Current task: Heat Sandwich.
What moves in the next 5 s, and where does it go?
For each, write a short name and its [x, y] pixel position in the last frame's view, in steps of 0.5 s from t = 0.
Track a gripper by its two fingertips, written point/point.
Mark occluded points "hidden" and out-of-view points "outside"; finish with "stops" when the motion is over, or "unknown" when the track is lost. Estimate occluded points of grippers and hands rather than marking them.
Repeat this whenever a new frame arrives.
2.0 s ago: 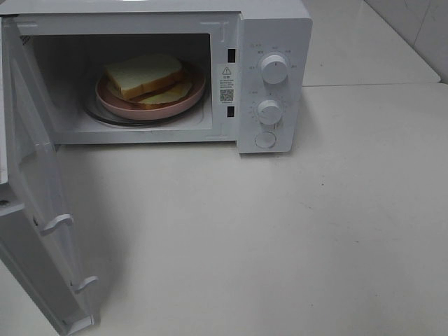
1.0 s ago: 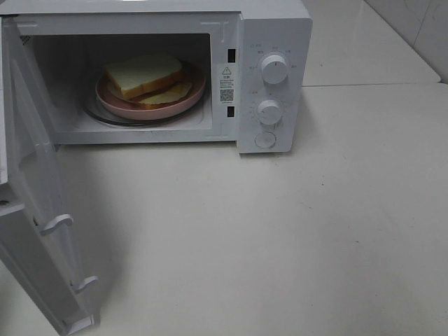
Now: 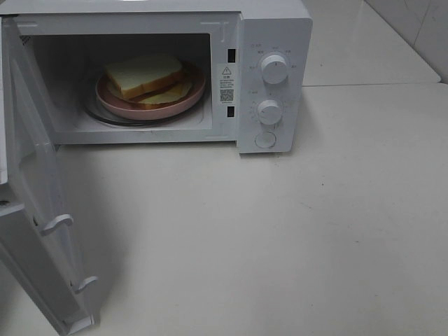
microwave door: [34, 179] [71, 153] [108, 126] [123, 103] [126, 92] [126, 89] [126, 87] stops
left gripper: outside outside [98, 113]/[102, 119] [130, 108]/[135, 114] [154, 102]/[157, 108] [164, 101]/[167, 106] [172, 101]/[174, 107] [179, 101]/[181, 107] [184, 95]/[187, 101] [200, 103]/[203, 109] [221, 147]/[222, 155]

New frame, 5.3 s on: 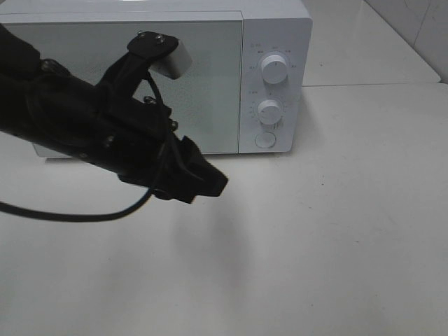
left gripper: [224, 178]/[221, 189] [101, 180]/[95, 191] outside outside outside outside outside outside outside outside outside

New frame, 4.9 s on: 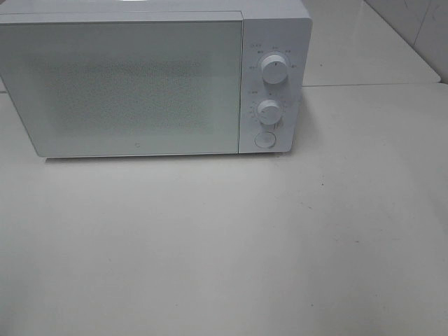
right gripper: outside [395, 59]/[427, 53] [299, 104]/[333, 93] [272, 119]/[308, 114] [259, 117]/[295, 114] [253, 116]/[289, 114] [251, 115]/[287, 113] [256, 113]/[282, 111] [259, 109]/[280, 115] [262, 104]/[277, 120] [267, 102]/[272, 122]

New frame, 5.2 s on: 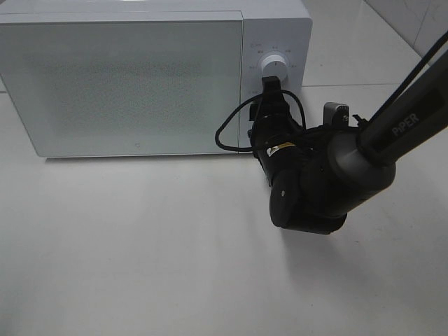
right gripper: [270, 101]/[270, 123] [267, 99]/[272, 127] [266, 91]/[283, 118] [264, 91]/[291, 113] [260, 123]/[289, 125] [313, 141]/[343, 132] [367, 146]/[398, 133] outside outside outside outside

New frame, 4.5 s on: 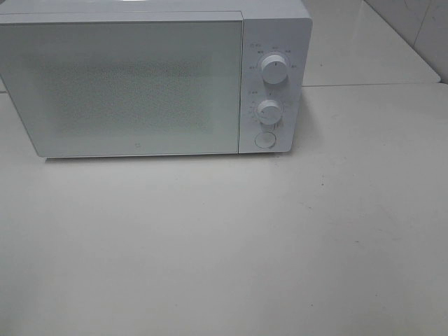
right gripper: outside outside outside outside outside outside outside outside [421, 48]/[446, 48] [390, 68]/[424, 60] [382, 102]/[412, 88]

